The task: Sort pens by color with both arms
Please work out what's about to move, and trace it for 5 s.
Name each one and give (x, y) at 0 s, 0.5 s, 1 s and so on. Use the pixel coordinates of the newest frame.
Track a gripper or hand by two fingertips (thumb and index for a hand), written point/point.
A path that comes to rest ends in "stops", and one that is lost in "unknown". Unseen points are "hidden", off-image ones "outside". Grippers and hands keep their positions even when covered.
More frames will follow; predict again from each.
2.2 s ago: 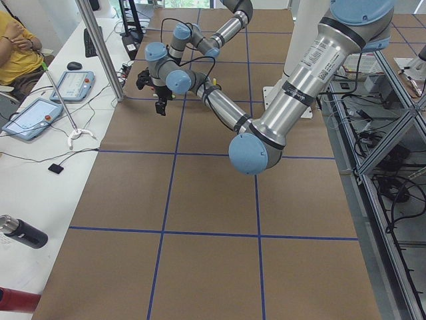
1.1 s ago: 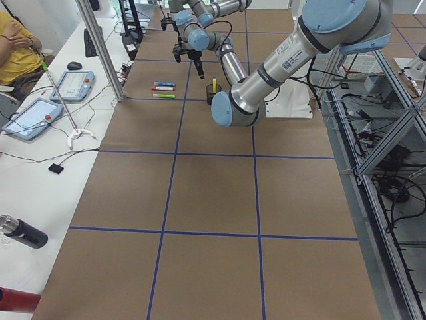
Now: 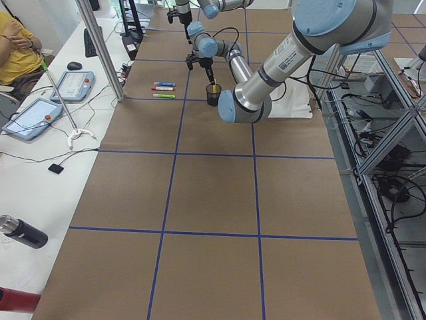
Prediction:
yellow highlighter pen: (214, 89) (214, 89) (209, 85) (199, 79) (189, 74) (178, 76) (165, 87) (153, 98) (153, 101) (154, 104) (154, 105)
hand on the left: (13, 22)/(21, 27) (14, 22)/(21, 27) (14, 22)/(21, 27) (14, 22)/(22, 27) (15, 22)/(22, 27) (15, 22)/(23, 27) (16, 22)/(24, 28) (17, 21)/(25, 28) (20, 24)/(28, 31) (24, 26)/(31, 34) (28, 32)/(35, 39)
hand on the right: (18, 35)/(9, 38) (18, 35)/(9, 38) (18, 35)/(9, 39) (18, 36)/(10, 39) (18, 36)/(10, 39) (19, 36)/(11, 39) (20, 36)/(12, 39) (21, 37)/(13, 40) (23, 38)/(16, 42) (26, 40)/(20, 45) (30, 44)/(25, 49)
robot's left gripper: (214, 85)/(212, 81) (214, 84)/(213, 82) (213, 81)/(213, 79) (211, 71)/(210, 69) (198, 63)/(198, 61) (174, 72)/(174, 70) (156, 86)/(157, 84) (156, 97)/(157, 94) (158, 102)/(159, 95) (160, 103)/(164, 91) (164, 107)/(170, 96)
robot's right gripper: (191, 44)/(190, 37) (191, 44)/(190, 37) (191, 44)/(190, 37) (191, 44)/(190, 36) (190, 44)/(190, 36) (190, 44)/(190, 36) (190, 44)/(190, 36) (190, 44)/(190, 36) (190, 44)/(190, 36) (186, 37)/(186, 29) (187, 20)/(186, 13)

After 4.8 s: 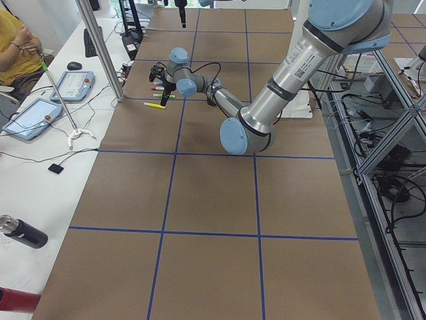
hand on the left: (26, 27)/(33, 35) (32, 37)/(37, 44) (38, 46)/(42, 53) (42, 56)/(47, 62) (44, 64)/(51, 68) stops
hand on the right: (27, 41)/(21, 46) (34, 47)/(29, 52) (41, 53)/(37, 58) (48, 56)/(45, 61) (51, 56)/(49, 61) outside outside outside (51, 56)/(49, 61) outside outside
robot's left gripper: (162, 106)/(167, 94) (161, 116)/(170, 105) (146, 163)/(160, 148) (158, 209)/(170, 188) (165, 217)/(174, 195) (166, 214)/(174, 192) stops
robot's right gripper: (185, 28)/(184, 21) (193, 11)/(191, 5) outside outside outside outside stops

